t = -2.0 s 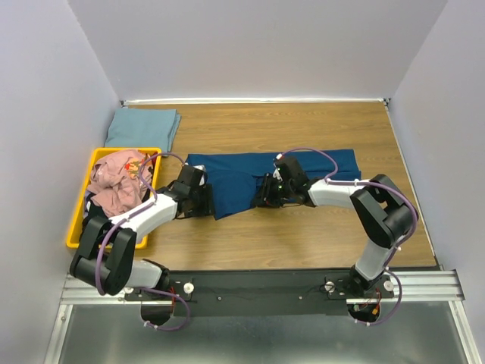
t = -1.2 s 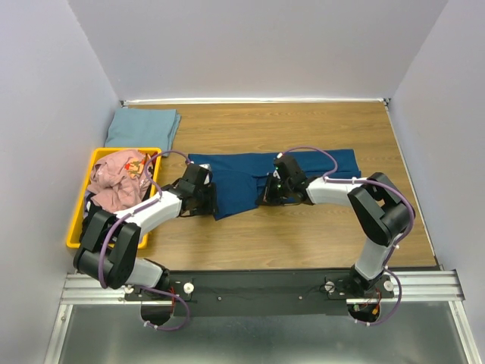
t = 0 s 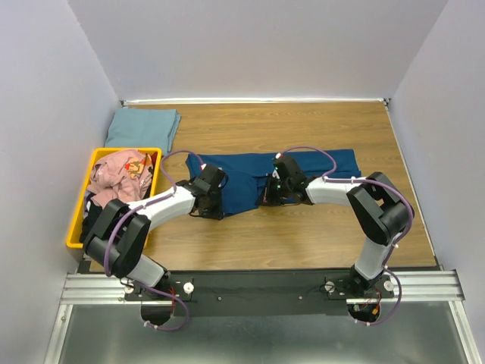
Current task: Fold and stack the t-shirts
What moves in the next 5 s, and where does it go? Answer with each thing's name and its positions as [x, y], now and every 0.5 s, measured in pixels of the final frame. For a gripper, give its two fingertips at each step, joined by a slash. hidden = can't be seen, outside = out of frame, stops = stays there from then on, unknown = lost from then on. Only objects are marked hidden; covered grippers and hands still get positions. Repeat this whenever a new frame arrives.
robot's left gripper: [219, 217]/[219, 217] [215, 212]/[215, 212] [203, 182]/[203, 182] [204, 171]/[204, 171] [190, 158]/[203, 156] [163, 166]/[186, 162] [159, 164]/[183, 159] [159, 164]/[182, 159] [169, 166]/[192, 162] [197, 186]/[216, 182] [200, 197]/[218, 193]
robot's right gripper: [257, 203]/[257, 203] [256, 198]/[256, 198] [252, 175]/[252, 175] [252, 171]/[253, 171] [252, 163]/[257, 164] [232, 176]/[235, 175] [233, 182]/[236, 182] [230, 173]/[233, 173] [253, 154]/[257, 155] [304, 169]/[308, 172] [270, 179]/[274, 179]

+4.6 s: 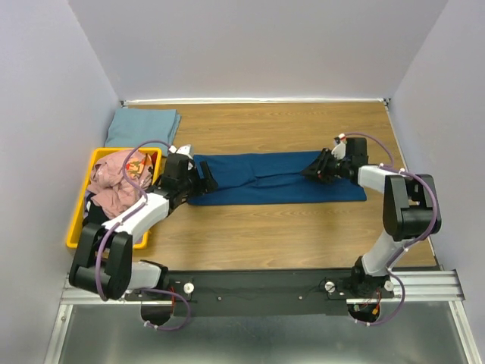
dark blue t-shirt: [274, 177] [274, 177] [274, 177] [274, 177] [274, 177] [274, 177] [274, 177] [274, 177] [274, 177] [295, 161] [300, 157]
robot's left gripper: [199, 188]/[217, 184] [200, 197]/[218, 193] [198, 197]/[216, 193] [197, 198]/[215, 193] [197, 198]/[215, 194] [196, 197]/[214, 193] [194, 197]/[213, 193] [177, 170]/[197, 165] [165, 169]/[186, 164] stops
robot's right gripper: [300, 173]/[304, 176] [268, 178]/[271, 178] [265, 183]/[269, 182] [262, 184]/[265, 182] [263, 184]/[263, 184] [262, 179]/[262, 179] [264, 180]/[267, 178] [229, 169]/[236, 166] [201, 191]/[206, 194] [220, 149]/[225, 153] [261, 133]/[274, 136]

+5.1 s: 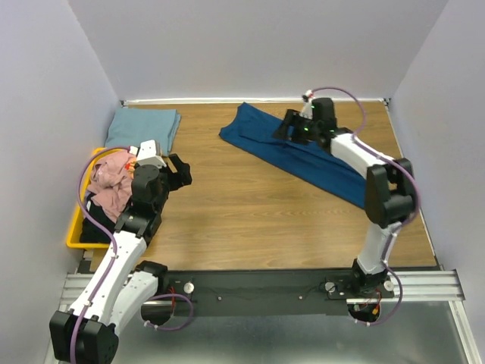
dark blue t-shirt: [301, 156] [300, 156] [281, 174] [262, 183] stops
robot's left gripper: [166, 169]/[187, 164] [166, 168]/[187, 164] [165, 168]/[186, 163] [167, 168]/[188, 164] [189, 167]/[209, 166] [216, 212]/[233, 213] [220, 229]/[238, 231] [224, 243]/[242, 246] [226, 248]/[239, 250] [231, 249]/[240, 251] [238, 252]/[238, 252]
robot's right gripper: [273, 137]/[287, 140] [305, 181]/[322, 184] [256, 200]/[273, 201] [227, 189]/[243, 189] [288, 213]/[303, 215] [298, 240]/[307, 241] [298, 246]/[305, 247] [300, 248]/[300, 248] stops

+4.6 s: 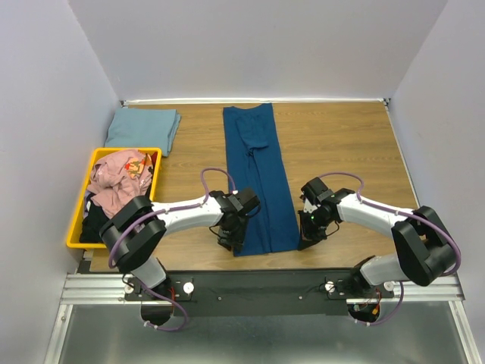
dark blue t-shirt: [259, 183] [259, 183] [258, 178] [256, 163] [254, 154] [254, 152] [254, 150] stops
robot's left gripper: [232, 250]/[239, 251] [238, 252]/[238, 252] [239, 241]/[239, 241] [234, 184]/[234, 184] [228, 161]/[228, 161] [225, 153]/[225, 153] [226, 155]/[226, 155] [226, 147]/[226, 147] [225, 144]/[225, 144] [224, 145]/[224, 145] [216, 145]/[226, 145]
robot's right gripper: [299, 248]/[299, 248] [299, 247]/[299, 247] [294, 231]/[294, 231] [279, 187]/[279, 187] [285, 162]/[285, 162] [283, 152]/[283, 152] [281, 155]/[281, 155] [281, 150]/[281, 150] [281, 148]/[281, 148] [280, 144]/[280, 144] [279, 146]/[284, 147]

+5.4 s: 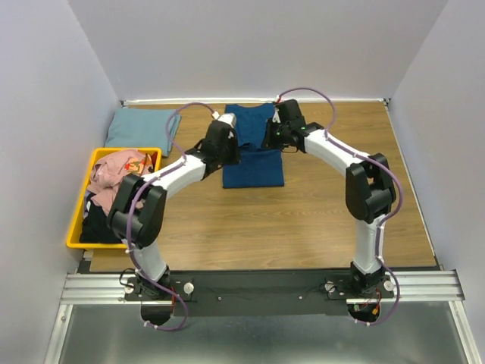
dark blue t-shirt: [252, 146] [252, 146] [252, 147] [248, 153] [248, 154] [248, 154] [247, 156] stops
robot's left gripper: [235, 156]/[239, 156] [239, 176]/[243, 176] [238, 177]/[242, 178] [235, 183]/[238, 184] [234, 184]/[238, 185] [234, 185]/[238, 185] [234, 187]/[237, 187] [229, 183]/[233, 183] [225, 196]/[227, 195] [221, 193]/[222, 193] [235, 150]/[237, 149]
robot's right gripper: [263, 146]/[266, 146] [254, 154]/[257, 154] [252, 134]/[255, 134] [256, 142]/[260, 142] [252, 158]/[253, 158] [245, 162]/[247, 162] [245, 135]/[248, 135] [253, 145]/[256, 145] [259, 186]/[262, 189] [269, 186]/[272, 191] [258, 137]/[261, 142]

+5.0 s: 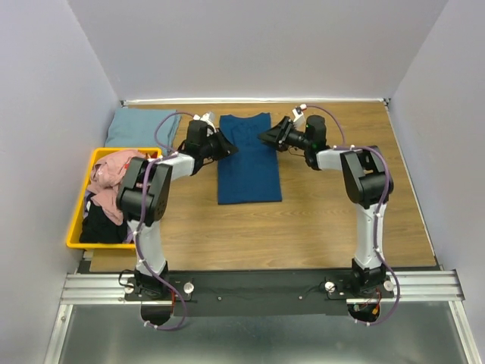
robot's left gripper: [235, 150]/[237, 149] [229, 156]/[230, 155] [212, 127]/[218, 124] [174, 133]/[195, 129] [171, 148]/[193, 146] [189, 171]/[209, 171] [202, 189]/[222, 190] [204, 190]/[223, 192] [204, 189]/[224, 191] [211, 191]/[230, 194] [215, 197]/[230, 199]
robot's right gripper: [258, 137]/[261, 142] [267, 141]/[271, 148] [242, 128]/[248, 134] [235, 147]/[239, 155] [242, 156]/[247, 163] [268, 176]/[277, 179] [281, 191]/[291, 193] [280, 196]/[288, 196] [282, 197]/[285, 197] stops

